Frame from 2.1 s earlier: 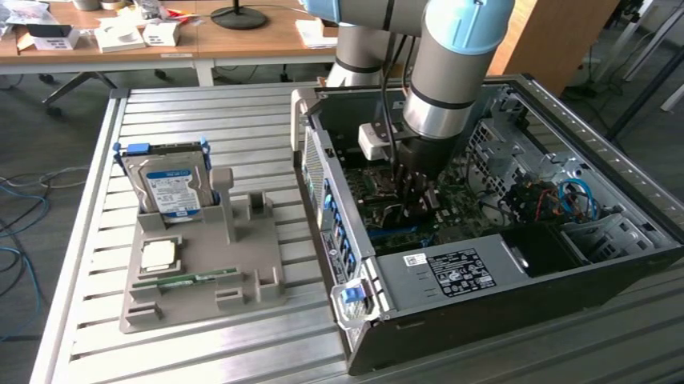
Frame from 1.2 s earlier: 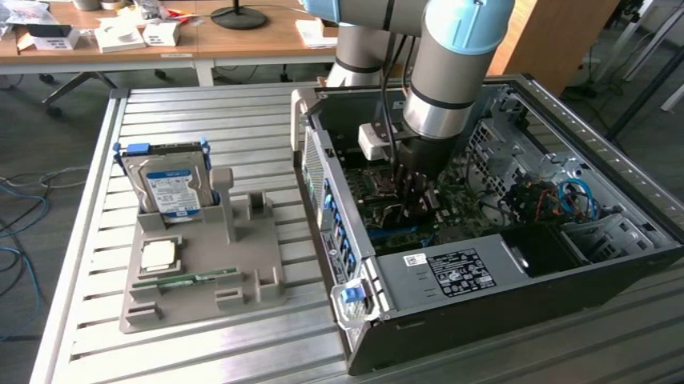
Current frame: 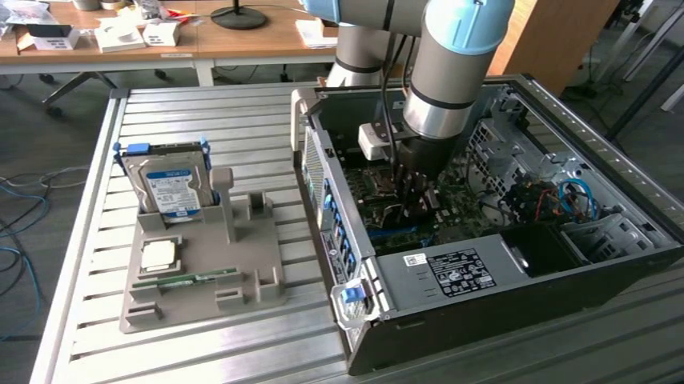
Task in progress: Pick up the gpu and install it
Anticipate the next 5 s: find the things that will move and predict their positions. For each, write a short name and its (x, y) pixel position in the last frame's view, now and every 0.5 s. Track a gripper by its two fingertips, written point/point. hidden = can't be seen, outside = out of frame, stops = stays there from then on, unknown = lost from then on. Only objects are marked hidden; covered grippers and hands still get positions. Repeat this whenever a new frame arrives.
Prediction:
gripper: (400, 211)/(404, 219) (400, 211)/(404, 219) (399, 209)/(405, 221) (399, 209)/(405, 220) (400, 206)/(406, 218) (402, 201)/(407, 212) (404, 193)/(410, 204) (407, 184)/(413, 195) (410, 174)/(416, 185) (413, 163)/(420, 175) (417, 153)/(424, 164)

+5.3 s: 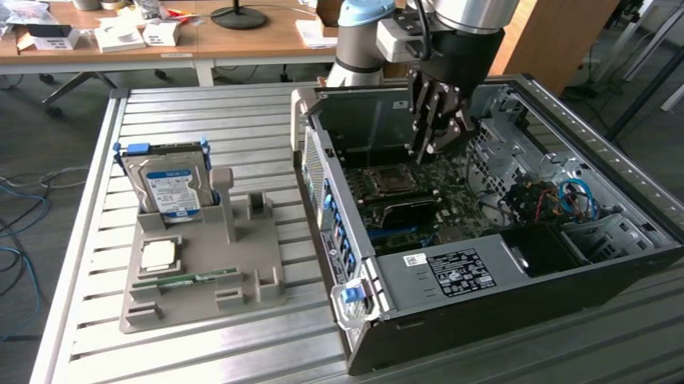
gripper: (418, 149)/(425, 161) (418, 149)/(425, 161) (418, 149)/(425, 161) (418, 150)/(425, 160) (421, 154)/(422, 156) (421, 155)/(421, 155) (421, 156)/(421, 156) (419, 160)/(420, 161) (418, 166)/(418, 166) (417, 171)/(417, 171) (414, 179)/(414, 180)

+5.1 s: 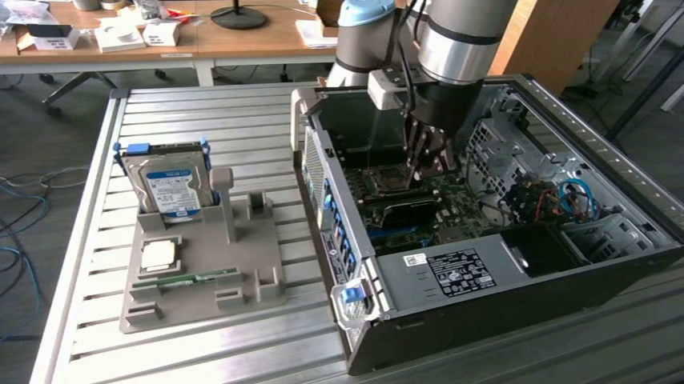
gripper: (413, 183)/(413, 183) (412, 187)/(413, 187) (412, 187)/(412, 188) (410, 190)/(410, 191) (406, 191)/(406, 191) (404, 190)/(404, 190) (402, 192)/(402, 192) (401, 193)/(402, 193) stops

